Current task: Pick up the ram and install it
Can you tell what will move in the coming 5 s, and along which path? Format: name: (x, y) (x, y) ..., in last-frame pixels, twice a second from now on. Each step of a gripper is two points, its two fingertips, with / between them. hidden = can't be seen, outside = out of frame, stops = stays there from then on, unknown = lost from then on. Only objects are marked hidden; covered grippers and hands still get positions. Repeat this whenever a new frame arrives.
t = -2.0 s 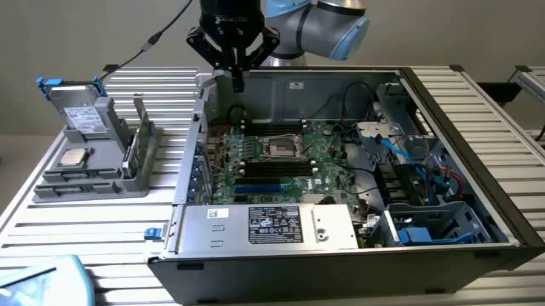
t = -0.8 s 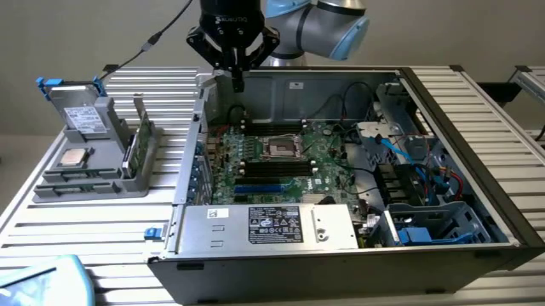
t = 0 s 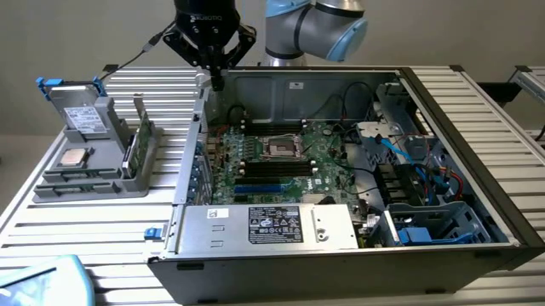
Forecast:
gripper: (218, 86)/(218, 86) (204, 85)/(204, 85) (190, 84)/(190, 84) (176, 85)/(176, 85) (163, 86)/(163, 86) (150, 88)/(150, 88) (137, 90)/(137, 90) (124, 91)/(124, 91) (111, 92)/(111, 92) (97, 93)/(97, 93) (84, 94)/(84, 94)

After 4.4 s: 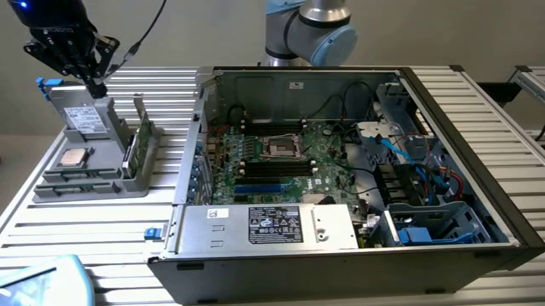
gripper: (100, 93)/(100, 93) (86, 94)/(86, 94) (73, 95)/(73, 95) (59, 97)/(59, 97) (47, 100)/(47, 99) (45, 100)/(45, 100) stops

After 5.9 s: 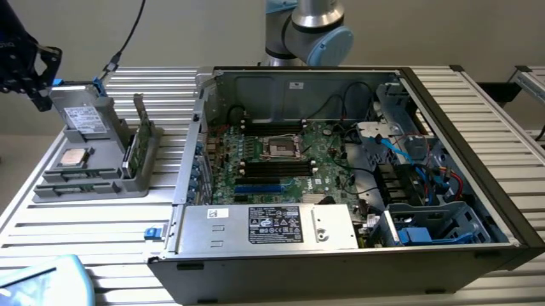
gripper: (46, 106)/(46, 106) (46, 107)/(46, 107) (46, 108)/(46, 108) (46, 109)/(46, 109) (46, 110)/(46, 110) (46, 112)/(46, 112) (46, 113)/(46, 113) (47, 114)/(47, 114) stops

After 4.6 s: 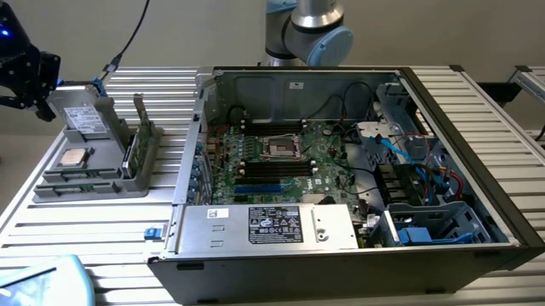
gripper: (47, 117)/(47, 117) (47, 118)/(47, 118) (47, 119)/(47, 119) (48, 120)/(48, 120) (48, 121)/(48, 121) (48, 122)/(48, 122) (48, 122)/(48, 122) (48, 122)/(48, 122) (51, 118)/(45, 126) (50, 121)/(43, 132) (48, 130)/(41, 141)

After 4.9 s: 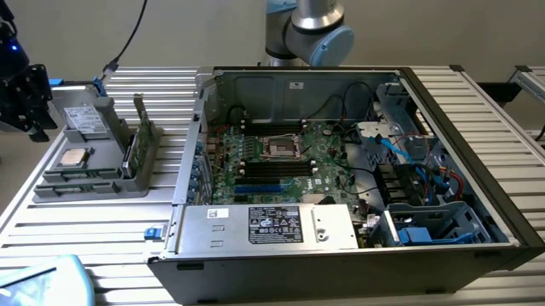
gripper: (49, 128)/(41, 139) (48, 137)/(40, 148) (48, 144)/(41, 156) (55, 149)/(48, 160) (59, 153)/(53, 165) (62, 157)/(56, 169) (65, 161)/(59, 173) (67, 165)/(62, 177) (71, 169)/(66, 180) (76, 172)/(72, 183) (78, 174)/(74, 186)

